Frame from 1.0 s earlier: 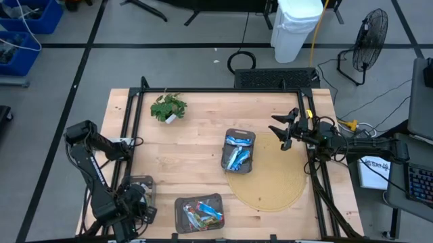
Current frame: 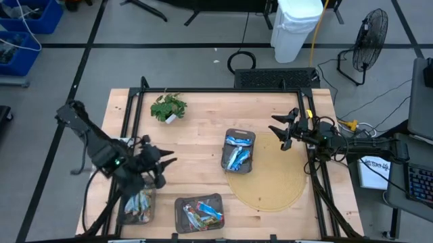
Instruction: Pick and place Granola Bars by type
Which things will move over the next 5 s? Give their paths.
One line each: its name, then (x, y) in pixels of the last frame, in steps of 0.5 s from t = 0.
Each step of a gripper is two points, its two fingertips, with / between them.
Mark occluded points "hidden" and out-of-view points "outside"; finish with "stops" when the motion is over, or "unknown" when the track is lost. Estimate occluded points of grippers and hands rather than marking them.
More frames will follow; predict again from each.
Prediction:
robot's left gripper: (175, 152)/(177, 158) (181, 141)/(181, 147) (176, 137)/(176, 142) (176, 139)/(176, 144) stops
robot's right gripper: (269, 126)/(272, 118) (269, 126)/(272, 118) (269, 126)/(272, 118) (269, 126)/(272, 118) (269, 122)/(274, 115) (276, 119)/(281, 112) (274, 124)/(278, 117) stops

